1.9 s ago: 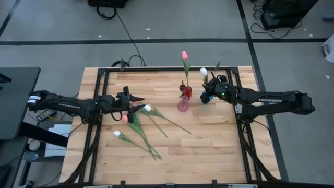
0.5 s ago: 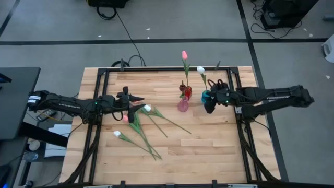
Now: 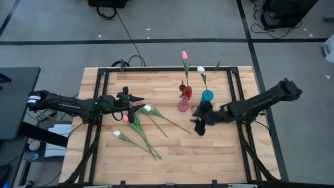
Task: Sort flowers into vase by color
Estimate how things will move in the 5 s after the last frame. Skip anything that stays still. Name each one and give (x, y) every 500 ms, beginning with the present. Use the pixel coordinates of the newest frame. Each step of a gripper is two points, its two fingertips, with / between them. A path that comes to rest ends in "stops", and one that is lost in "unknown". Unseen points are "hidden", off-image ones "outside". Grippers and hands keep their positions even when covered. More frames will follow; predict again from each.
white tulip: (164, 118) (164, 118) (164, 118) (160, 111) (156, 104) (150, 101) (146, 100) (151, 102) (164, 108) (171, 109) (173, 110)
robot's left gripper: (144, 99)/(146, 104) (144, 97)/(146, 102) (144, 97)/(146, 102) (145, 101)/(146, 106) (147, 108)/(146, 113) (156, 104)/(155, 109) (168, 108)/(167, 113) (169, 113)/(169, 113) (172, 119)/(172, 119) (174, 119)/(174, 119) (175, 118)/(175, 120)
robot's right gripper: (190, 121)/(192, 116) (188, 133)/(189, 128) (188, 134)/(189, 132) (190, 131)/(190, 131) (187, 117)/(187, 117) (176, 117)/(176, 117) (172, 116)/(172, 115) (174, 118)/(176, 114) (171, 114)/(173, 108) (169, 113)/(171, 107) (170, 110)/(170, 109)

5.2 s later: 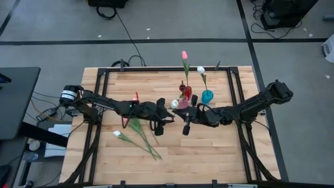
white tulip: (174, 110) (196, 98) (210, 81) (211, 81) (210, 83) (207, 89) (210, 89) (208, 92) stops
robot's left gripper: (175, 117)/(175, 121) (163, 114)/(163, 119) (157, 111)/(157, 116) (156, 110)/(156, 114) (156, 110)/(156, 115) (155, 110)/(156, 115) (156, 110)/(156, 115) (155, 112)/(155, 117) (152, 118)/(152, 123) (145, 123)/(145, 127) (146, 118)/(145, 122)
robot's right gripper: (173, 110)/(173, 110) (193, 99)/(194, 99) (209, 82)/(209, 82) (209, 80)/(210, 80) (209, 82)/(210, 82) (207, 91)/(210, 87) (212, 89)/(216, 85) (210, 103)/(213, 100) (200, 122)/(203, 117) (194, 125)/(196, 120) (183, 136)/(184, 130)

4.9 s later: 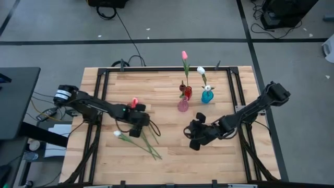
pink tulip: (145, 120) (145, 120) (150, 121) (152, 121) (153, 121) (155, 119) (160, 111) (153, 104) (151, 106) (150, 106) (152, 96)
robot's left gripper: (145, 120)/(144, 124) (145, 119)/(144, 121) (150, 121)/(150, 121) (157, 123)/(157, 123) (157, 122)/(157, 122) (162, 121)/(162, 124) (166, 129)/(166, 133) (166, 119)/(166, 122) (166, 114)/(166, 118) (166, 114)/(166, 115) (166, 100)/(166, 100)
robot's right gripper: (185, 134)/(186, 128) (180, 136)/(181, 130) (179, 136)/(180, 131) (174, 132)/(176, 127) (174, 132)/(175, 128) (176, 127)/(176, 127) (177, 118)/(177, 118) (174, 117)/(174, 117) (173, 123)/(173, 122) (174, 123)/(174, 122) (185, 129)/(187, 122)

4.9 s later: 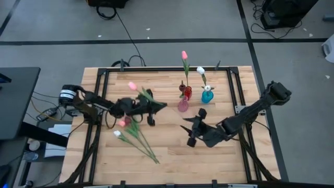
pink tulip: (151, 99) (158, 86) (165, 76) (173, 76) (179, 75) (180, 73) (179, 70) (179, 71) (177, 71) (175, 71) (173, 72)
pink tulip: (186, 71) (186, 71) (186, 71) (186, 71) (185, 72) (184, 73) (182, 74) (181, 75) (178, 72) (173, 69) (169, 66)
red glass vase: (187, 93) (187, 93) (187, 93) (187, 93) (186, 94) (185, 95) (184, 95) (184, 96) (181, 93) (178, 90) (174, 86)
robot's left gripper: (167, 103)/(167, 103) (168, 93)/(168, 93) (174, 82)/(174, 82) (184, 82)/(184, 82) (185, 81)/(185, 81) (184, 82)/(184, 82) (183, 80)/(183, 80) (181, 81)/(181, 81) (181, 84)/(181, 84) (180, 83)/(180, 83) (175, 78)/(176, 79)
robot's right gripper: (181, 126)/(183, 119) (198, 130)/(201, 123) (199, 128)/(202, 122) stops

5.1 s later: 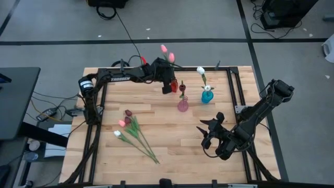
dark purple tulip: (140, 138) (140, 138) (140, 138) (141, 137) (141, 137) (141, 137) (142, 137) (147, 132) (150, 126) (150, 122) (150, 118)
robot's left gripper: (175, 77)/(175, 79) (170, 78)/(171, 83) (163, 87)/(163, 92) (140, 125)/(140, 131) (137, 136)/(136, 142) (141, 135)/(139, 141) (143, 135)/(141, 139) (144, 132)/(143, 132) (156, 121)/(156, 122) (157, 117)/(157, 117) (159, 117)/(158, 117)
robot's right gripper: (197, 127)/(200, 121) (197, 126)/(200, 120) (197, 126)/(200, 120) (194, 125)/(197, 119) (185, 126)/(188, 119) (178, 129)/(180, 122) (177, 129)/(179, 122) (175, 130)/(177, 124) (175, 129)/(176, 123) (175, 128)/(176, 123) (176, 125)/(176, 124)

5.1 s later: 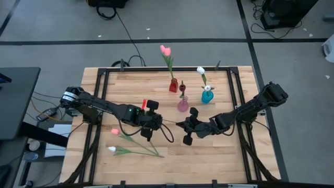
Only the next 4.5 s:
dark purple tulip: (150, 117) (151, 120) (153, 123) (154, 125) (155, 124) (156, 123) (157, 121) (158, 112) (158, 109) (159, 116)
robot's left gripper: (159, 117)/(158, 118) (160, 121)/(159, 127) (155, 125)/(154, 130) (155, 126)/(154, 130) (156, 126)/(156, 126) (160, 124)/(160, 124) (162, 122)/(162, 123) (171, 131)/(170, 135) (170, 128)/(170, 133) (172, 120)/(172, 125)
robot's right gripper: (176, 124)/(177, 124) (176, 121)/(176, 121) (176, 130)/(176, 127) (173, 130)/(174, 126) (174, 132)/(174, 128) (174, 134)/(174, 125) (176, 129)/(176, 128) (177, 120)/(177, 119) (175, 122)/(175, 122) (175, 126)/(175, 126)

